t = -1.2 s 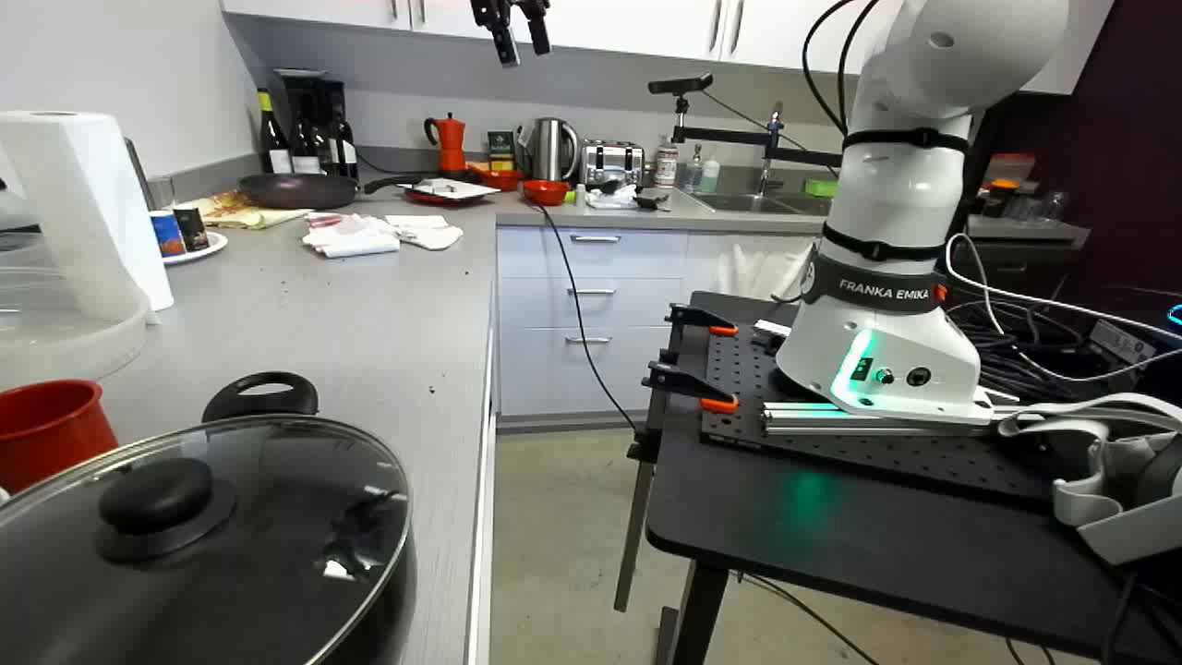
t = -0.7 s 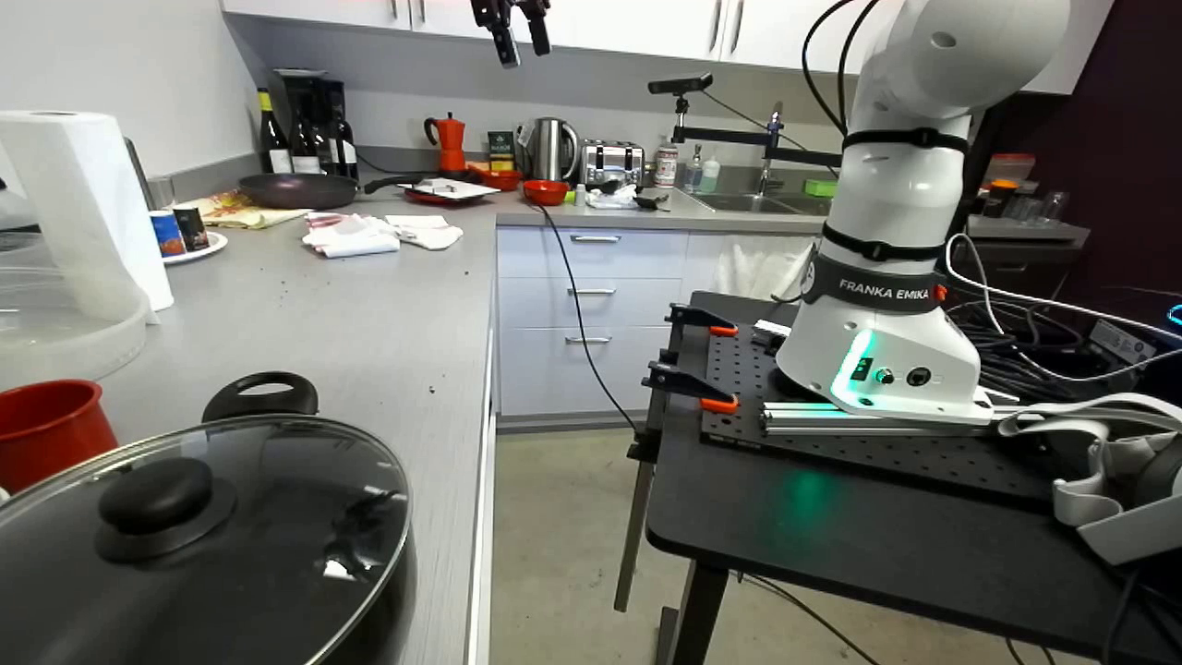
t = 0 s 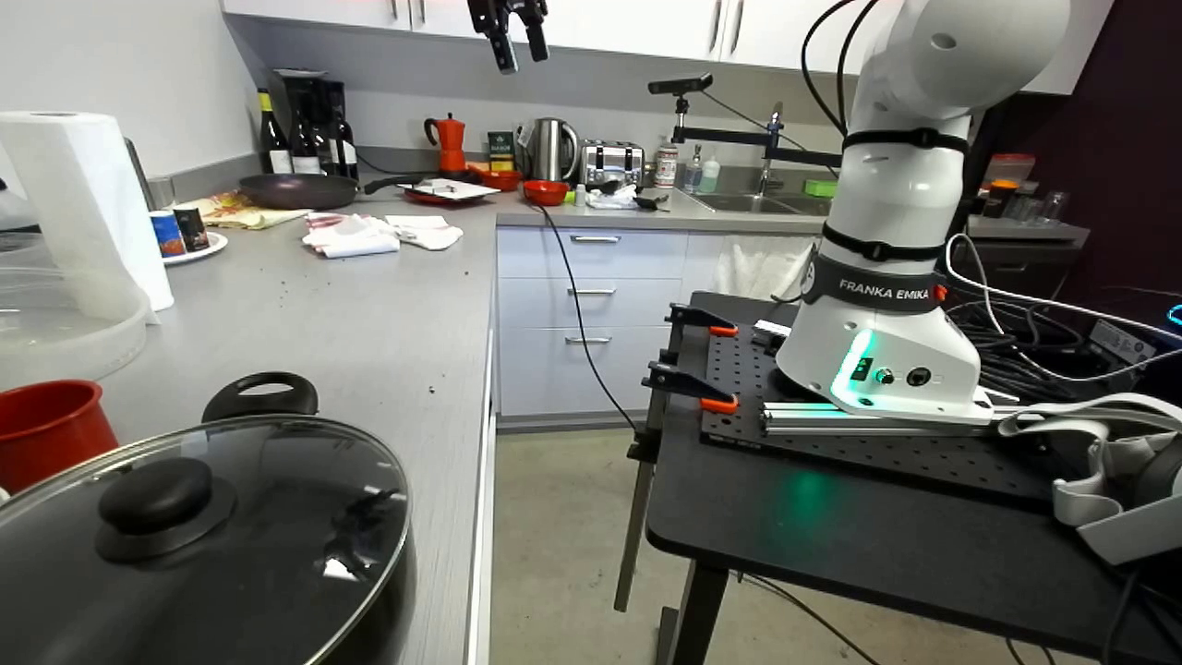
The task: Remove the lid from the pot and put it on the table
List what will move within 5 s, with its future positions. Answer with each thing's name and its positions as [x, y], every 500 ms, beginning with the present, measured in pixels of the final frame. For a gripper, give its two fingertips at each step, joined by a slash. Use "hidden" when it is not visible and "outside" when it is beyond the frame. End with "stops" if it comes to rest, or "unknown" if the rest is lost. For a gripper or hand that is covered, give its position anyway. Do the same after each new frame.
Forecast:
glass lid with black knob: [155, 554] [155, 554] [155, 554] [155, 554] [155, 554] [155, 554] [155, 554] [155, 554] [155, 554] [155, 554] [134, 543]
gripper: [538, 61]/[510, 76] [453, 141]/[434, 160] [372, 203]/[373, 229] [287, 252]/[312, 281] [225, 322]/[273, 350] [201, 401]/[280, 426] [164, 445]/[271, 469] [143, 458]/[264, 478] [105, 469]/[242, 482] [131, 482]/[206, 486] [130, 481]/[204, 485]

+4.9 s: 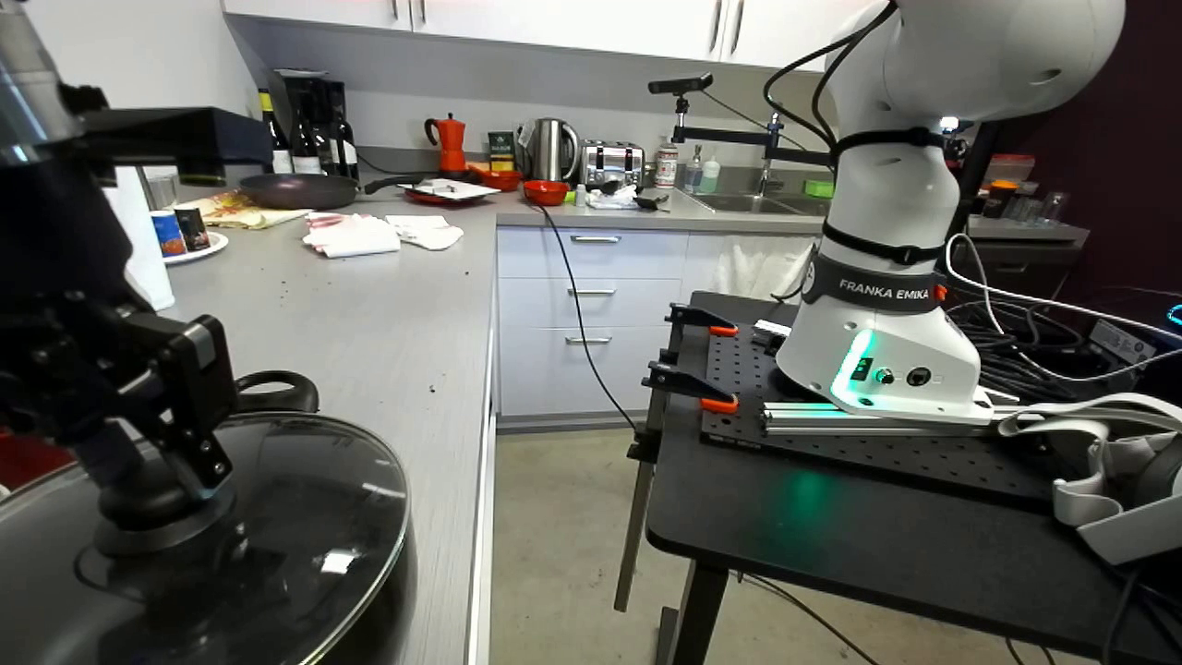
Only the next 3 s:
glass lid with black knob: [153, 552] [82, 516] [75, 344] [135, 270] [237, 267] [293, 314] [300, 345]
gripper: [132, 482]/[206, 485] [48, 440]/[127, 450] outside/[45, 273] [155, 167]/[162, 177] [262, 211]/[262, 219] [312, 280]/[309, 289] [315, 318]/[312, 328]

